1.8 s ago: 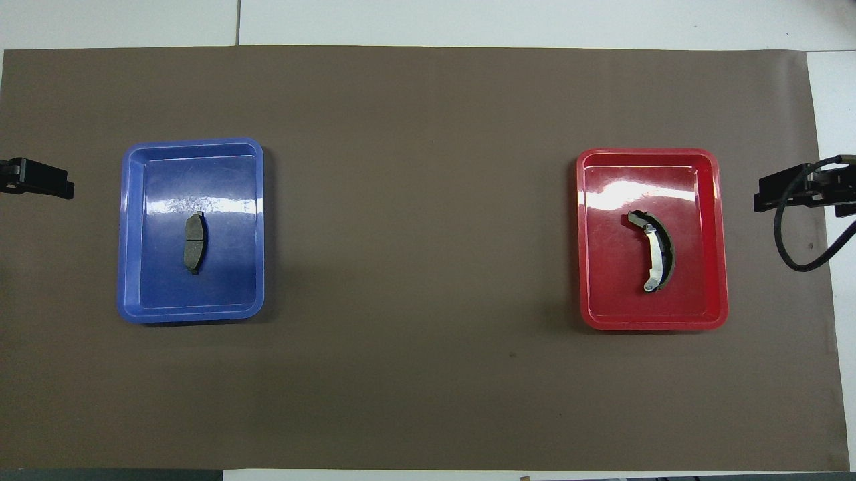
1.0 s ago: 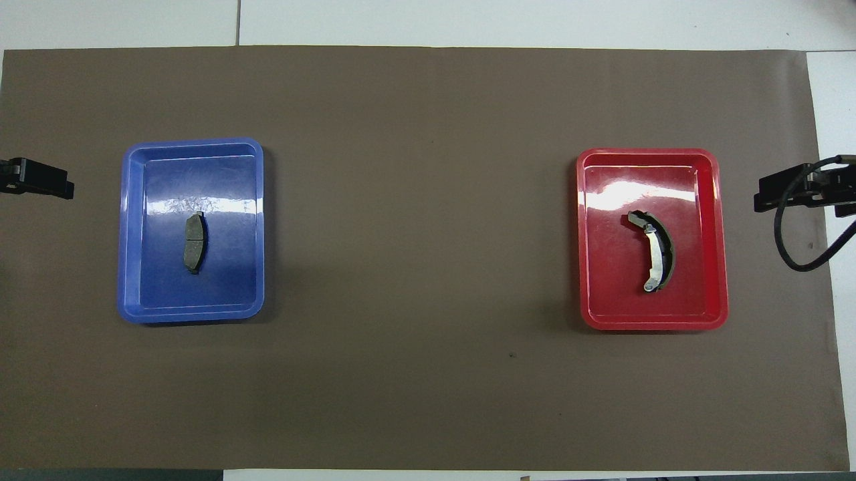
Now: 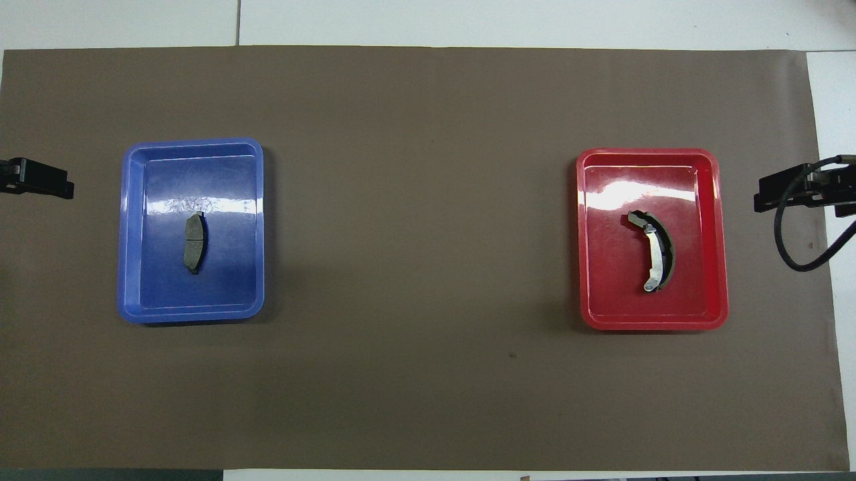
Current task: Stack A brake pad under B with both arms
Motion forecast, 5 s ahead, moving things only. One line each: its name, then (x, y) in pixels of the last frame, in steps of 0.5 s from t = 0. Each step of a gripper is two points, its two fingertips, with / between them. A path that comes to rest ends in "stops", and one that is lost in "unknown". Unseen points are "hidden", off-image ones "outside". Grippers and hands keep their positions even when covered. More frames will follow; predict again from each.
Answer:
small dark grey brake pad: (195, 242) (195, 242) (195, 242) (195, 242) (195, 242) (193, 246) (266, 241) (345, 239) (409, 243) stops
curved black and silver brake shoe: (653, 250) (653, 250) (653, 250) (653, 250) (653, 250) (653, 250) (653, 250) (653, 250) (652, 249) (646, 241) (605, 231)
robot's left gripper: (59, 188)/outside (59, 188)/outside (86, 191)/(19, 190) (177, 217)/(124, 215) (205, 236)/(160, 235) (197, 236)/(177, 237) (228, 223)/(205, 224) (359, 232)/(338, 233) (417, 235)/(396, 235) (423, 227)/(376, 229) (314, 211)/(260, 209)
robot's right gripper: (838, 206)/(762, 202) (834, 208)/(759, 204) (833, 206)/(758, 202) (817, 208)/(746, 204) (728, 227)/(673, 230) (693, 241)/(645, 247) (686, 242)/(639, 248) (681, 244)/(636, 249) (670, 243)/(644, 247) (666, 238)/(645, 240) (611, 224)/(589, 225)

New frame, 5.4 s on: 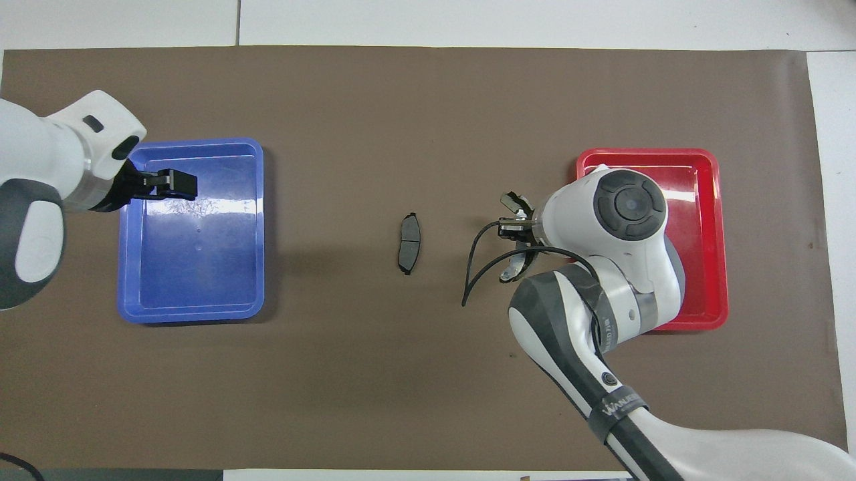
curved black and silver brake shoe: (522, 237) (448, 238) (419, 239) (413, 242) stops
robot's left gripper: (180, 190)/(119, 195) (73, 202)/(3, 201) (46, 213)/outside (42, 216)/outside (62, 212)/outside (62, 207)/outside stops
robot's right gripper: (533, 235)/(511, 233) (457, 236)/(435, 234) (436, 238)/(415, 236) (433, 238)/(412, 236) (431, 239)/(410, 238) (433, 239)/(407, 237) (450, 230)/(403, 226) (582, 188)/(526, 183) (702, 201)/(640, 193) (800, 210)/(730, 200) outside/(783, 201)

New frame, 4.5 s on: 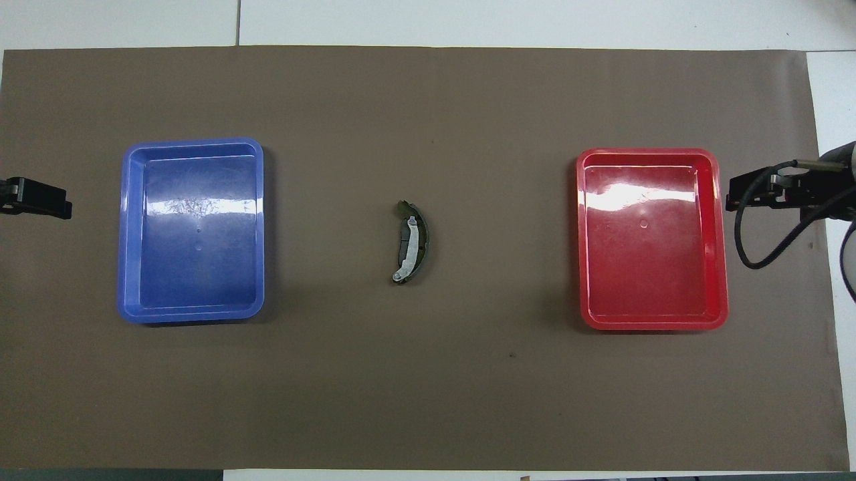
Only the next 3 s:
robot's left gripper: (58, 208)/outside (57, 208)/outside (57, 208)/outside (61, 208)/outside (93, 209)/(19, 205) (91, 209)/(17, 205) unknown
robot's right gripper: (802, 211)/(732, 201) outside/(783, 201) (838, 212)/(760, 206) (836, 211)/(758, 204) (830, 209)/(753, 205) (829, 211)/(752, 207) unknown

